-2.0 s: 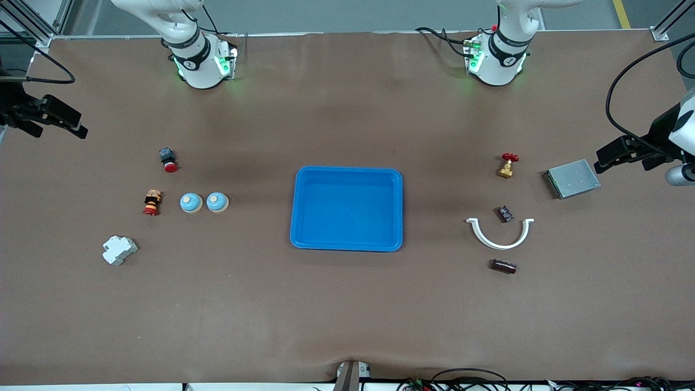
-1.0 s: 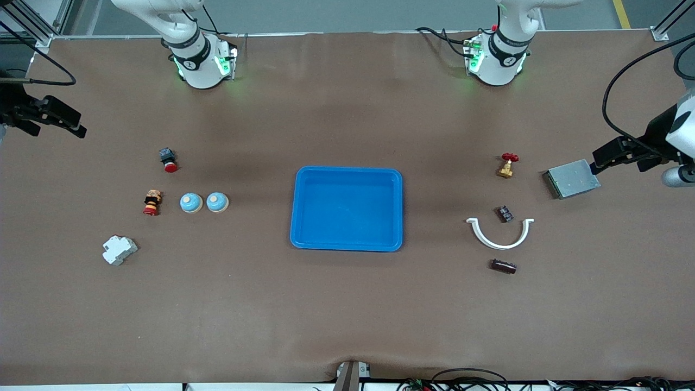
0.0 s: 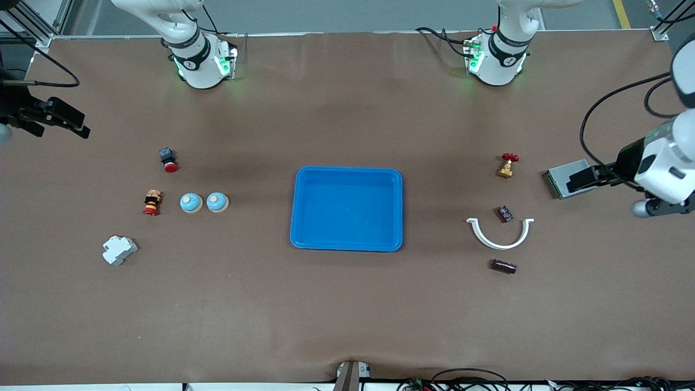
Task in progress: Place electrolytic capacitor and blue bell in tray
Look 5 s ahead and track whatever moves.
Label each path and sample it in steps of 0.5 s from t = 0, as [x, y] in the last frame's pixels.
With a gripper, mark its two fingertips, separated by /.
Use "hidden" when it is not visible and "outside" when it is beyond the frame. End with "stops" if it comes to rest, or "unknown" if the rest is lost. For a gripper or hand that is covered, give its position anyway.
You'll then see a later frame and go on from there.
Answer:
robot's left gripper: [569, 189]/[607, 183] [539, 212]/[572, 201] [522, 223]/[551, 211] [515, 223]/[542, 208] [510, 232]/[534, 214] [507, 228]/[529, 210] [502, 222]/[523, 205] [498, 221]/[519, 204] [495, 224]/[516, 207] [496, 222]/[510, 211] [496, 220]/[503, 214]
robot's right gripper: [45, 133]/[87, 135] [68, 143]/[107, 144] [106, 160]/[140, 161] [138, 171]/[170, 174] [178, 185]/[206, 191] [195, 194]/[221, 199] [200, 198]/[225, 203] [201, 198]/[226, 204] [201, 199]/[226, 205] [208, 202]/[226, 206] [212, 203]/[228, 206]

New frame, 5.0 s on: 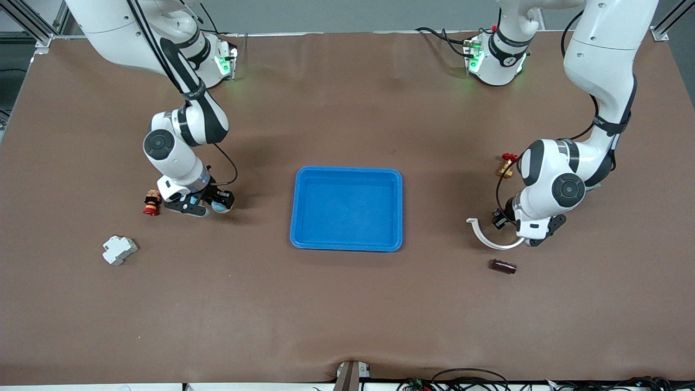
blue bell: [221, 202] [248, 198] [282, 189] [307, 184] [319, 190] stops
short black electrolytic capacitor: [501, 216] [493, 218] [484, 218] [465, 218] [442, 214] [423, 211] [399, 205] [378, 199] hidden hidden hidden
robot's left gripper: [496, 220]/[503, 214] [489, 222]/[497, 215] [484, 219]/[492, 212] [461, 220]/[468, 211] [440, 213]/[446, 204] [420, 212]/[426, 203] [393, 203]/[399, 194] [371, 199]/[377, 190] [376, 202]/[381, 194] stops
robot's right gripper: [211, 203]/[228, 206] [237, 198]/[253, 203] [273, 186]/[290, 194] [302, 177]/[318, 186] [313, 184]/[328, 194] [313, 188]/[328, 198] [308, 187]/[329, 202] [265, 198]/[291, 211] [217, 204]/[246, 211] [172, 207]/[201, 207] [168, 208]/[197, 208]

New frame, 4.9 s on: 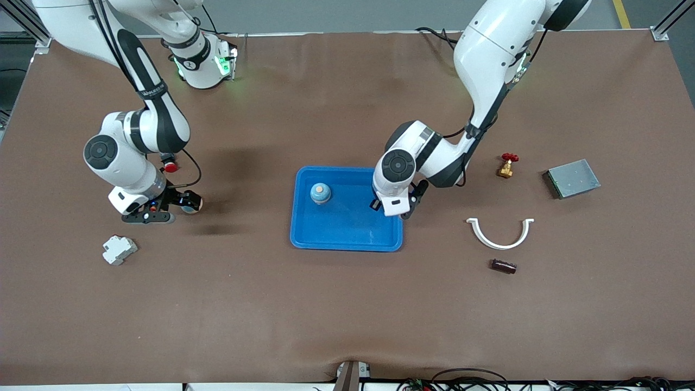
blue bell: [191, 202] [191, 202] [191, 202] [191, 202] [191, 202] [194, 204] [226, 206] [262, 208] [293, 218] [312, 219] [316, 219]
robot's left gripper: [379, 198]/[384, 190] [379, 197]/[384, 189] [378, 199]/[385, 187] [375, 207]/[390, 184] [410, 220]/[431, 198] [449, 237]/[468, 212] [486, 254]/[501, 226] [508, 266]/[518, 236] [520, 282]/[526, 252] [515, 283]/[521, 254] [508, 285]/[514, 257]
robot's right gripper: [167, 208]/[196, 208] [170, 207]/[198, 206] [171, 206]/[198, 205] [173, 204]/[200, 203] [176, 204]/[201, 202] [181, 205]/[199, 204] [214, 206]/[233, 208] [253, 203]/[272, 209] [287, 213]/[305, 222] [307, 212]/[323, 221] [309, 211]/[325, 220]

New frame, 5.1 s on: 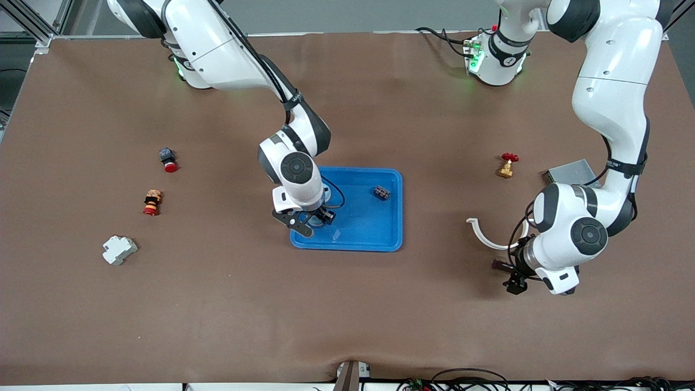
long dark brown electrolytic capacitor: [503, 266] [503, 266] [503, 266] [503, 266] [503, 266] [504, 266] [506, 266] [510, 267] [508, 260] [478, 249] [438, 237]
robot's left gripper: [507, 285]/[513, 256] [492, 281]/[500, 254] [498, 281]/[505, 254] [504, 280]/[512, 253] [501, 280]/[509, 253] [503, 273]/[506, 264] [505, 273]/[507, 264] [509, 273]/[511, 264] [512, 268]/[514, 258] [481, 258]/[483, 248] [432, 240]/[434, 230]
robot's right gripper: [309, 211]/[325, 221] [308, 214]/[325, 224] [310, 216]/[326, 226] [307, 214]/[329, 229] [304, 213]/[328, 230] [258, 215]/[287, 229] [185, 216]/[219, 222] [116, 215]/[152, 215] [62, 201]/[101, 200] [37, 178]/[81, 177] [32, 168]/[77, 166]

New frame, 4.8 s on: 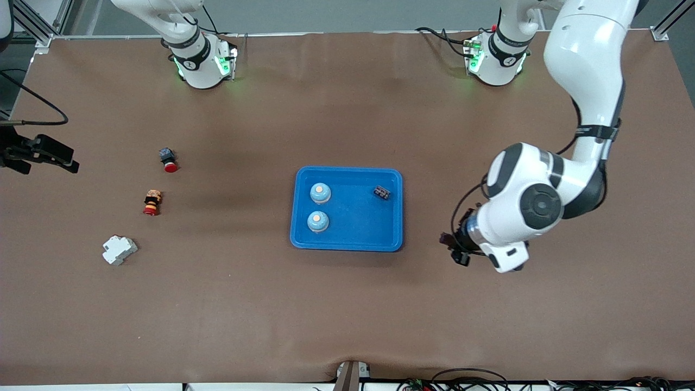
long dark brown electrolytic capacitor: [452, 241] [421, 231] [391, 222] [385, 221] stops
robot's left gripper: [451, 248]/[453, 238] [413, 234]/[416, 224] [387, 225]/[390, 216] [381, 226]/[385, 218] [379, 225]/[383, 217] [380, 226]/[383, 217] [379, 226]/[383, 218] [381, 227]/[384, 219] [379, 230]/[386, 216] [379, 239]/[391, 214] [422, 248]/[433, 218]
robot's right gripper: [31, 170]/[76, 169] [34, 168]/[79, 166] [38, 167]/[83, 166] [37, 166]/[82, 164] [34, 158]/[79, 157] [36, 156]/[81, 156] [37, 153]/[81, 154] [38, 153]/[81, 154] [45, 153]/[87, 154] stops

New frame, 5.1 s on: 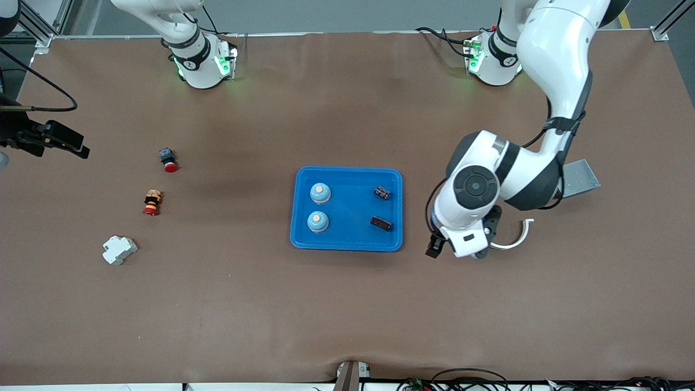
robot's left gripper: [432, 247]/[444, 217] [483, 249]/[498, 218] [540, 234]/[565, 211] [568, 218]/[602, 206] [582, 216]/[618, 205] [589, 216]/[627, 205] [595, 214]/[635, 206] [599, 215]/[638, 207] [585, 216]/[626, 209] [590, 215]/[632, 208] [580, 206]/[624, 201]

